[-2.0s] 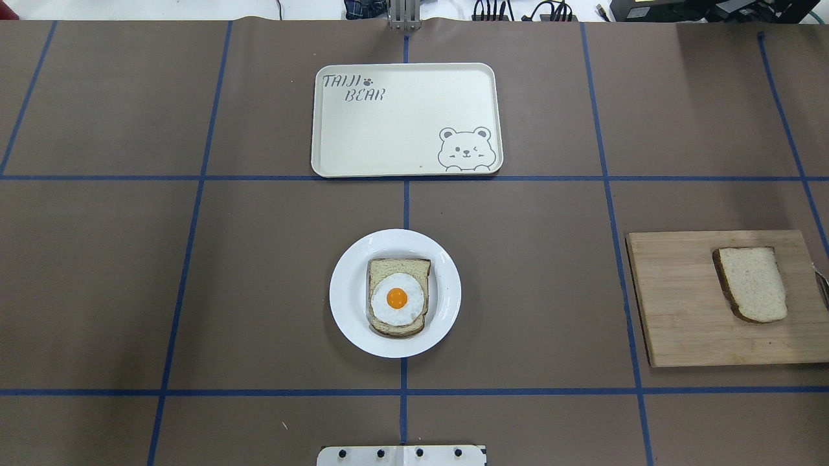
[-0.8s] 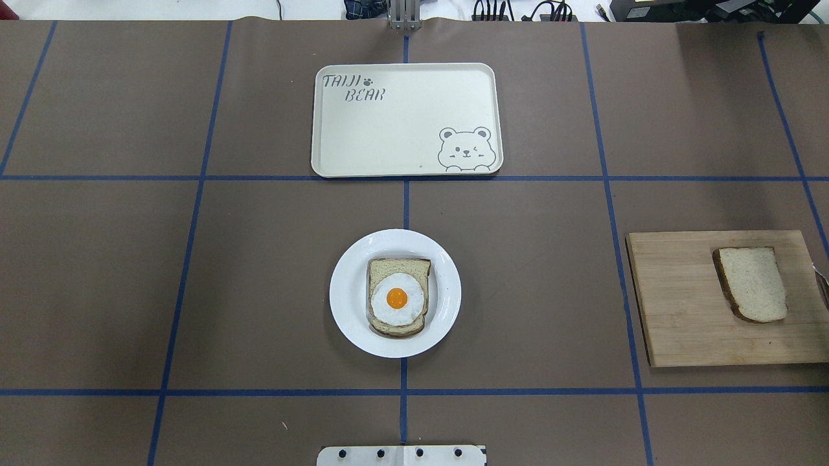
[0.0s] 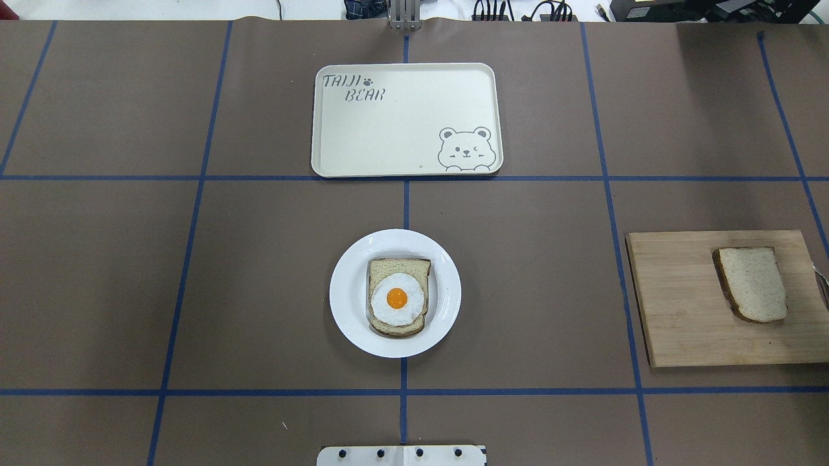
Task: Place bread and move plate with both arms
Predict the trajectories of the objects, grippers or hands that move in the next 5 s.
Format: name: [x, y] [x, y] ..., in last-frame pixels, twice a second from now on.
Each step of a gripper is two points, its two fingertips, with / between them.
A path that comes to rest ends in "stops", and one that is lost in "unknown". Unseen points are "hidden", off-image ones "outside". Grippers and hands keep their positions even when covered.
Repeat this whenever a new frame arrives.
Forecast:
plain bread slice: [750, 283] [750, 283] [750, 283] [750, 283] [750, 283] [750, 283] [748, 286] [746, 286] [759, 275] [762, 249] [701, 201]
robot's right gripper: outside [799, 205]/outside [760, 231]/[791, 232] [764, 258]/[784, 259] [758, 263]/[774, 262] [754, 265]/[768, 264] [755, 266]/[759, 265] [764, 263]/[766, 263] [784, 253]/[785, 253] [790, 223]/[790, 223] [745, 169]/[745, 169]

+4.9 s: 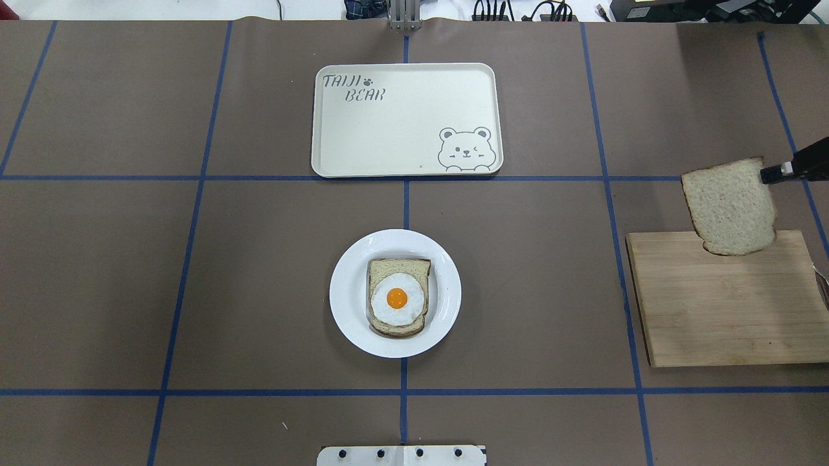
plain bread slice: [729, 206] [600, 183] [464, 214] [408, 273] [401, 299] stops
robot's left gripper: outside outside outside outside outside outside outside outside outside outside/[7, 114] [98, 163]/[135, 163]
robot's right gripper: [759, 178]/[760, 178] [640, 152]/[641, 152] [489, 191]/[490, 192] [430, 255]/[431, 255] [425, 279]/[426, 279] [420, 279]/[421, 279] [415, 272]/[430, 272] [436, 213]/[474, 220] [543, 132]/[586, 143] [687, 139]/[732, 131] outside

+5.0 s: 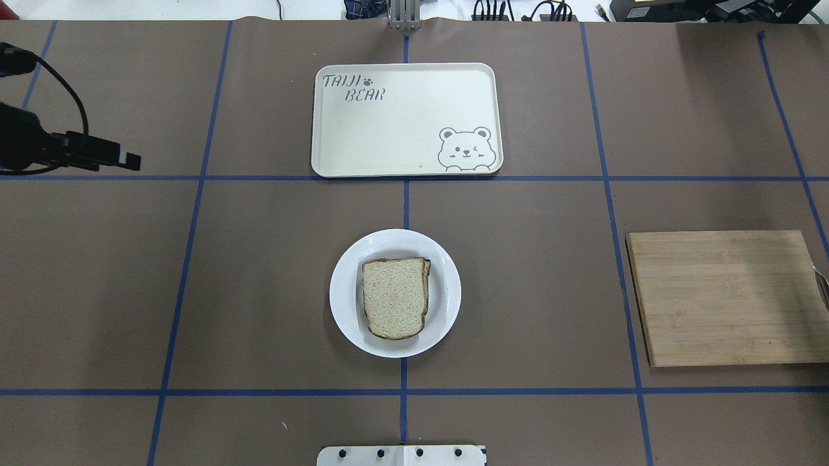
plain bread slice: [395, 299] [394, 298] [394, 298] [394, 298] [394, 298] [392, 298] [398, 297] [402, 298] [406, 300] [413, 295] [418, 272]
white round plate: [395, 293] [395, 293] [395, 293] [395, 293] [395, 293] [395, 293] [402, 293] [408, 293] [412, 294] [416, 290] [420, 271]
bread slice with fried egg: [398, 298] [398, 298] [398, 298] [398, 298] [398, 298] [398, 298] [403, 298] [408, 299] [413, 299] [418, 295] [421, 275]
robot's left gripper: [103, 166]/[140, 166] [182, 226]/[215, 219] [251, 281]/[285, 275] [313, 302]/[341, 294] [328, 303]/[344, 298] [333, 304]/[347, 300] [345, 305]/[352, 302] [352, 305]/[356, 304] [355, 305]/[358, 304] [362, 302]/[364, 301] [368, 283]/[370, 282]

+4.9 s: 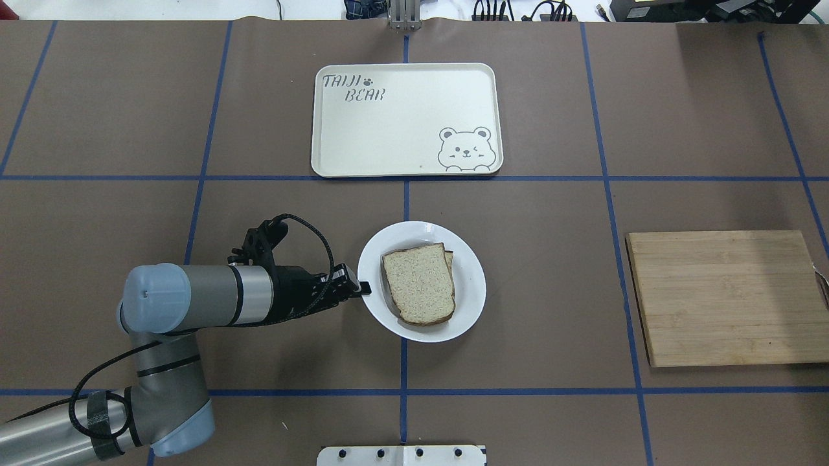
plain bread slice: [420, 283] [414, 234] [406, 181] [390, 128] [383, 100] [391, 101] stops
white round plate: [421, 281] [416, 235] [409, 184] [393, 132] [386, 104] [392, 102] stops
bread slice with fried egg: [422, 286] [418, 238] [410, 186] [395, 133] [388, 105] [395, 104] stops
robot's left gripper: [368, 289]/[370, 287] [369, 253]/[370, 251] [362, 209]/[363, 207] [359, 154]/[360, 151] [359, 127]/[360, 125] [368, 138]/[370, 132] [350, 173]/[369, 139] [292, 209]/[331, 193] [170, 200]/[217, 214] outside/[45, 177] outside

